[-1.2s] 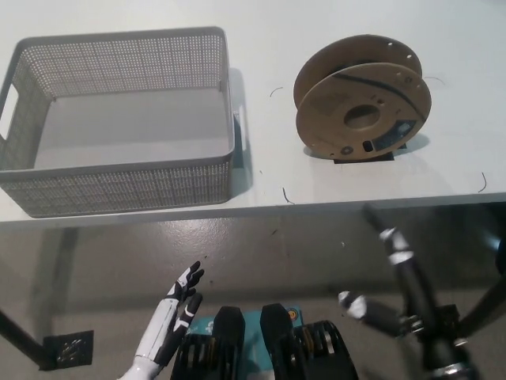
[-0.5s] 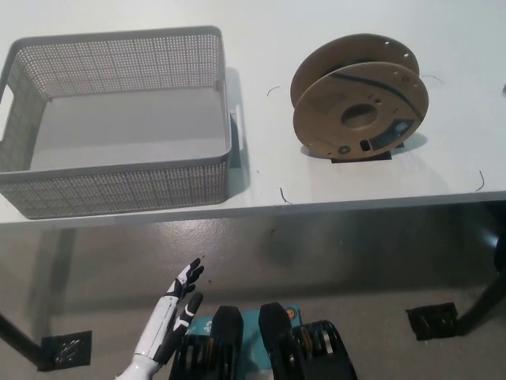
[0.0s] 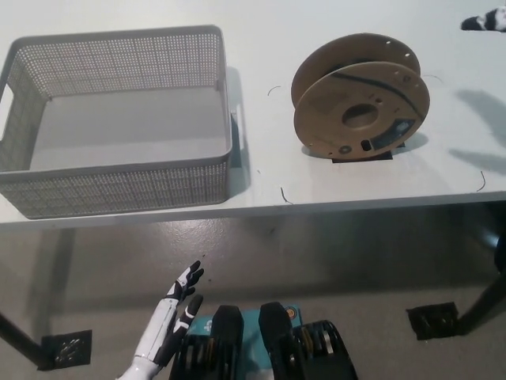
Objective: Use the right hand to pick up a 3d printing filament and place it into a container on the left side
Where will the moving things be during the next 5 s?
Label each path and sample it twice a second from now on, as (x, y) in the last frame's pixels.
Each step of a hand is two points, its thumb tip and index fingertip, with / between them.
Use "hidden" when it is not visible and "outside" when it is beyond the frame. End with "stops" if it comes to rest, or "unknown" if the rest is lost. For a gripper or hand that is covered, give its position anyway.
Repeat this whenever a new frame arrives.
brown cardboard filament spool: (362, 97) (362, 97) (362, 97) (362, 97) (367, 97) (364, 91) (355, 90) (340, 98) (347, 45) (299, 1) (177, 9)
left robot hand: (200, 296)/(198, 261) (203, 312)/(201, 278) (205, 314)/(202, 279) (205, 315)/(203, 280) (207, 313)/(204, 278) (208, 312)/(206, 277) (208, 311)/(207, 277) (209, 311)/(207, 277) (210, 313)/(209, 278) (211, 311)/(209, 276) (213, 309)/(211, 273)
right robot hand: (462, 26)/(494, 0) (415, 41)/(418, 0) (369, 44)/(354, 0) (370, 82)/(345, 25) (382, 99)/(354, 39) (377, 81)/(378, 36) (370, 66)/(395, 47) (374, 83)/(377, 107) (390, 42)/(362, 67) (330, 0)/(312, 3) (178, 1)/(204, 1)

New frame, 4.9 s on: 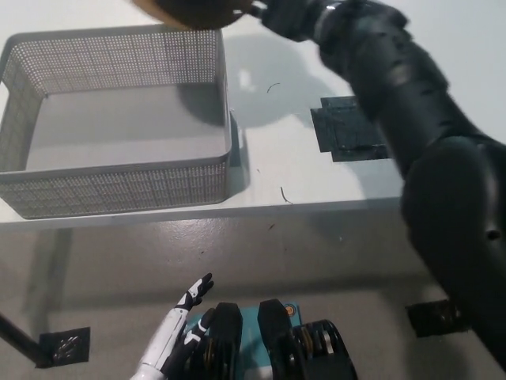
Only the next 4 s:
brown cardboard filament spool: (192, 0) (115, 47) (139, 87) (145, 111) (146, 122) stops
left robot hand: (213, 309)/(211, 274) (213, 309)/(212, 272) (217, 304)/(215, 267) (220, 299)/(217, 262) (220, 300)/(218, 263) (219, 304)/(216, 269) (219, 307)/(216, 274) (219, 307)/(216, 275) (217, 301)/(213, 267)
right robot hand: (190, 0)/(213, 0) (133, 7)/(164, 6) (136, 66)/(162, 17) outside outside (309, 169)/(326, 82) (310, 221)/(333, 124) (310, 294)/(342, 189) (306, 317)/(336, 226)

